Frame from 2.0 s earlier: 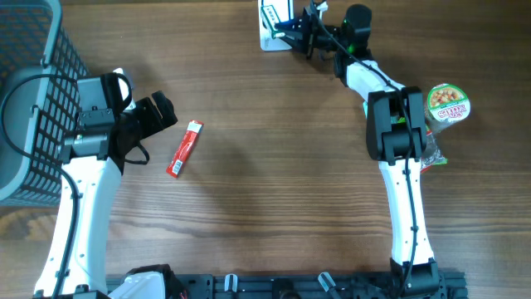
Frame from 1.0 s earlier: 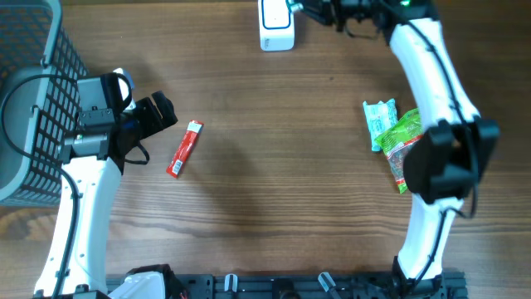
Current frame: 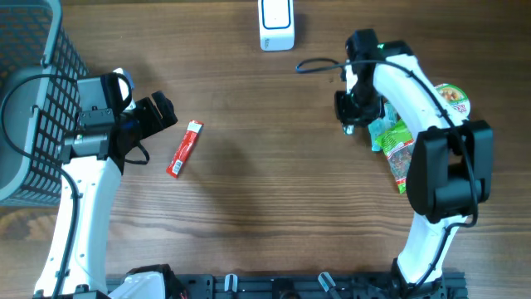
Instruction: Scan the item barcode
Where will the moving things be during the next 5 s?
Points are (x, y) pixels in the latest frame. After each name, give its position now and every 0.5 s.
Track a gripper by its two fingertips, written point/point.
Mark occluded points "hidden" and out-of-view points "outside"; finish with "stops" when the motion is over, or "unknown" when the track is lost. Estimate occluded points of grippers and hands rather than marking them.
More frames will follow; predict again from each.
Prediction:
small green and white box: (348, 115) (352, 128) stops
red stick packet: (184, 149) (184, 149) (184, 149) (184, 149) (184, 149) (186, 149) (195, 156) (207, 164) (207, 164) (208, 163) (212, 158)
robot's left gripper: (132, 123)/(170, 105) (132, 123)/(170, 105) (132, 123)/(170, 105) (117, 121)/(156, 102) (153, 147)/(180, 133) (170, 137)/(172, 136) (200, 147)/(202, 146) (243, 160)/(243, 160) (192, 156)/(192, 156) (185, 166)/(185, 166) (192, 156)/(193, 155)
robot's right gripper: (347, 124)/(351, 124) (343, 139)/(366, 138) (319, 92)/(348, 94) (282, 99)/(316, 106) (267, 99)/(303, 104) (264, 87)/(299, 91) stops

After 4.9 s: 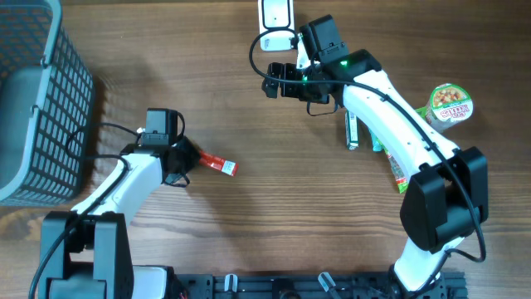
red stick packet: (209, 160) (226, 147) (226, 146) (227, 146) (227, 146) (226, 147) (217, 127) (198, 108) (207, 110) (217, 112) (214, 111)
robot's left gripper: (189, 161)/(190, 160) (214, 150)/(214, 150) (211, 153)/(223, 144) (218, 151)/(231, 144) (213, 138)/(225, 131) (219, 133)/(219, 133) (211, 110)/(211, 110) (191, 90)/(191, 90) (207, 96)/(207, 96) (213, 95)/(213, 95) (211, 94)/(211, 94)
robot's right gripper: (264, 87)/(299, 91) (264, 87)/(299, 91) (264, 87)/(299, 91) (264, 87)/(299, 91) (264, 87)/(299, 91) (264, 87)/(299, 91) (263, 84)/(298, 88) (257, 94)/(272, 95) (234, 127)/(243, 123) (214, 130)/(222, 126) (216, 126)/(224, 123)

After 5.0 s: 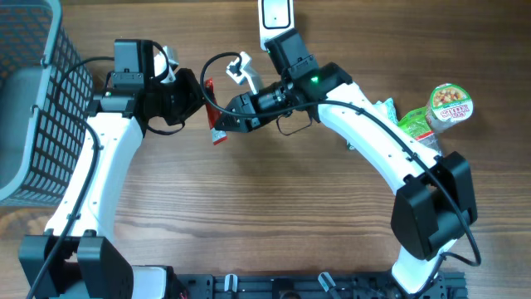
red stick packet: (214, 111) (217, 110) (219, 110) (221, 109) (231, 107) (259, 128) (274, 125) hidden hidden (281, 11) (279, 34)
robot's left gripper: (211, 94)/(211, 94) (216, 91)/(216, 91) (217, 91)/(217, 91) (218, 91)/(218, 91) (179, 99)/(206, 77) (148, 102)/(181, 76) (129, 100)/(154, 70) stops
robot's right gripper: (216, 126)/(224, 123) (219, 126)/(221, 125) (218, 124)/(224, 122) (214, 126)/(216, 125) (229, 123)/(229, 123) (259, 139)/(259, 139) (280, 132)/(280, 132) (293, 38)/(294, 37) outside (303, 15)/(303, 14) (292, 35)/(292, 34)

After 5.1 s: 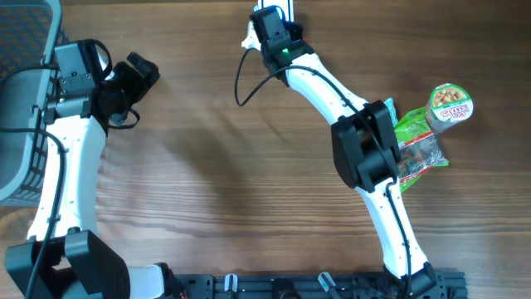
red stick packet: (278, 38) (285, 35) (290, 31) (290, 35) (290, 34) hidden hidden hidden (365, 136) stops
robot's right gripper: (293, 35)/(293, 35) (303, 34)/(303, 33) (308, 21)/(308, 20) (306, 35)/(306, 34) (306, 33)/(306, 32) (313, 11)/(314, 9) (365, 87)/(366, 86) (358, 126)/(359, 126) (344, 141)/(377, 135) (330, 112)/(371, 105) (328, 112)/(367, 105)

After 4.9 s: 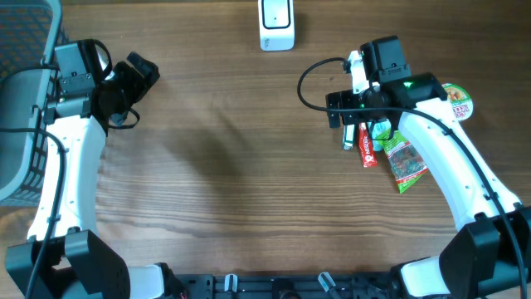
robot's right gripper: (328, 112)/(367, 105) (328, 112)/(367, 105) (366, 108)/(422, 91) (410, 180)/(479, 164) (413, 156)/(477, 148) (397, 149)/(450, 142) (375, 155)/(419, 151) (371, 158)/(416, 150) (376, 156)/(422, 150) stops

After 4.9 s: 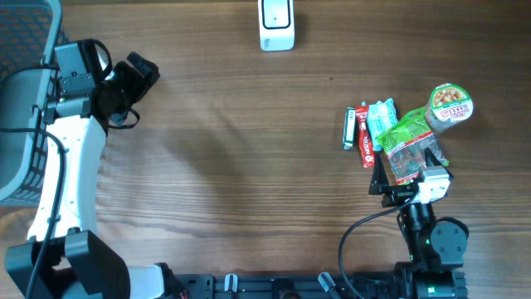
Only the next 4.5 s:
robot's left gripper: (131, 99)/(155, 68) (88, 83)/(120, 54) (93, 192)/(129, 166) (96, 244)/(135, 232) (91, 176)/(128, 171) (110, 145)/(147, 148) (138, 159)/(170, 151) (140, 158)/(182, 157) (140, 157)/(185, 159) (134, 159)/(179, 158)

